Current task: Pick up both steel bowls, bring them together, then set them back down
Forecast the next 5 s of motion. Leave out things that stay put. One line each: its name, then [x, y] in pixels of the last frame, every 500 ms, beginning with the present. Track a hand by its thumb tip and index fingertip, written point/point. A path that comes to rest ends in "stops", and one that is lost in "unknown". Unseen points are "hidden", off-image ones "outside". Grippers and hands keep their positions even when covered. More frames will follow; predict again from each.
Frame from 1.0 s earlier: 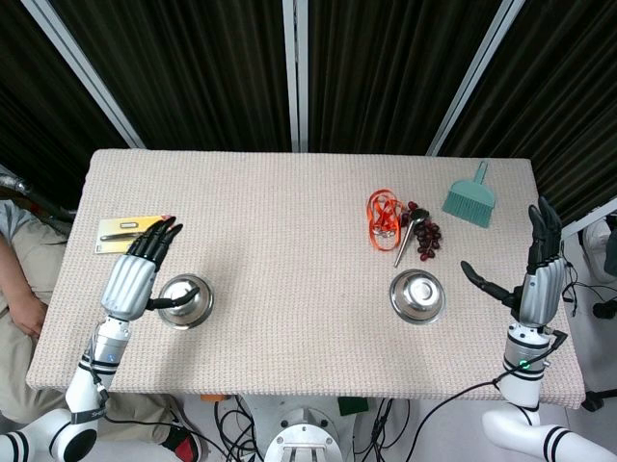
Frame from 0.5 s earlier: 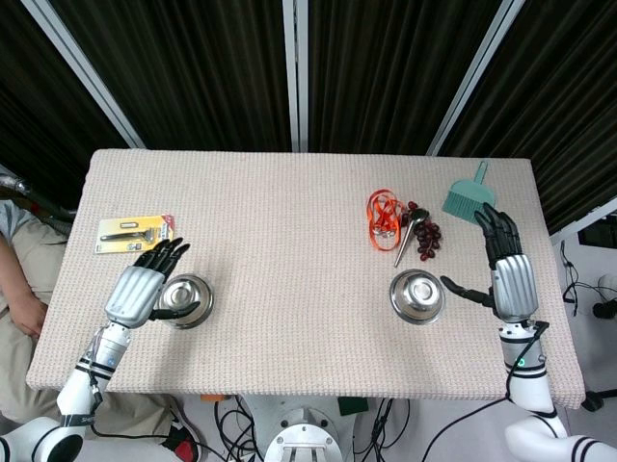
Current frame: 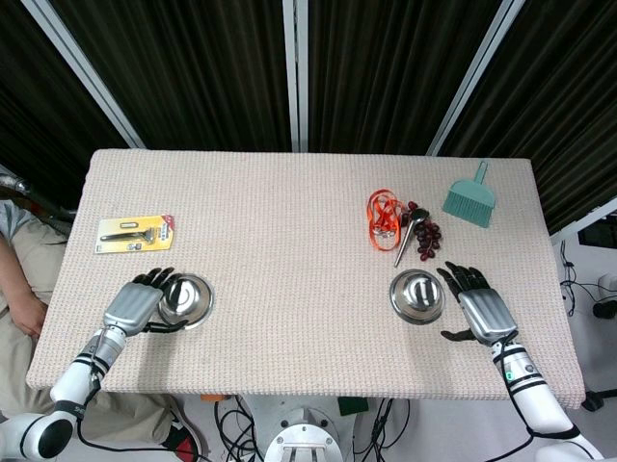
steel bowl: [186, 301] [186, 301] [186, 298] [181, 281] [148, 254] [139, 247] [158, 241] [226, 243] [250, 224] [255, 213] [254, 215]
steel bowl: [417, 296] [417, 296] [417, 296] [417, 296] [417, 296] [419, 292] [399, 251] [337, 231] [298, 220] [285, 213] [301, 211]
left robot hand: [187, 322]/[180, 275] [192, 324]/[194, 274] [183, 324]/[199, 272] [178, 308]/[189, 257] [162, 283]/[148, 226] [158, 277]/[137, 218] [173, 276]/[153, 211] [229, 280]/[227, 208] [256, 261]/[253, 188] [266, 250]/[259, 178] [266, 254]/[261, 181]
right robot hand: [442, 333]/[438, 269] [440, 340]/[437, 278] [443, 334]/[439, 273] [439, 328]/[435, 268] [420, 318]/[408, 264] [420, 313]/[412, 264] [397, 277]/[405, 223] [334, 259]/[340, 199] [298, 249]/[298, 186] [286, 243]/[286, 179] [299, 239]/[301, 176]

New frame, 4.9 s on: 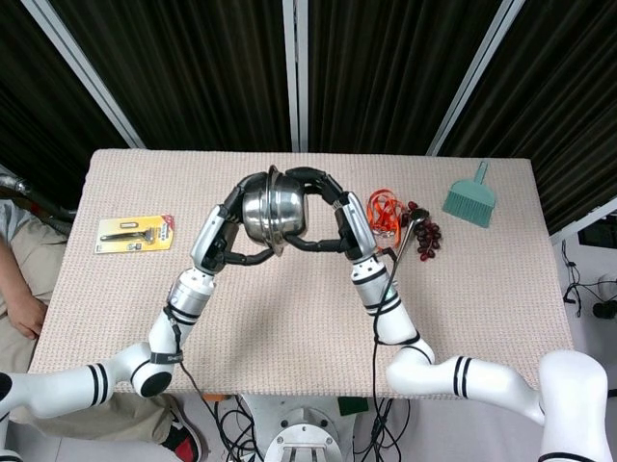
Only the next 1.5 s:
steel bowl: [260, 211] [229, 233] [219, 275] [212, 300]
steel bowl: [288, 209] [353, 218] [389, 271] [411, 303]
left robot hand: [273, 251]/[267, 176] [240, 268]/[237, 202] [221, 304]/[228, 244] [210, 325]/[223, 269]
right robot hand: [286, 237]/[287, 173] [352, 248]/[358, 186] [387, 298]/[391, 239] [408, 327]/[411, 270]

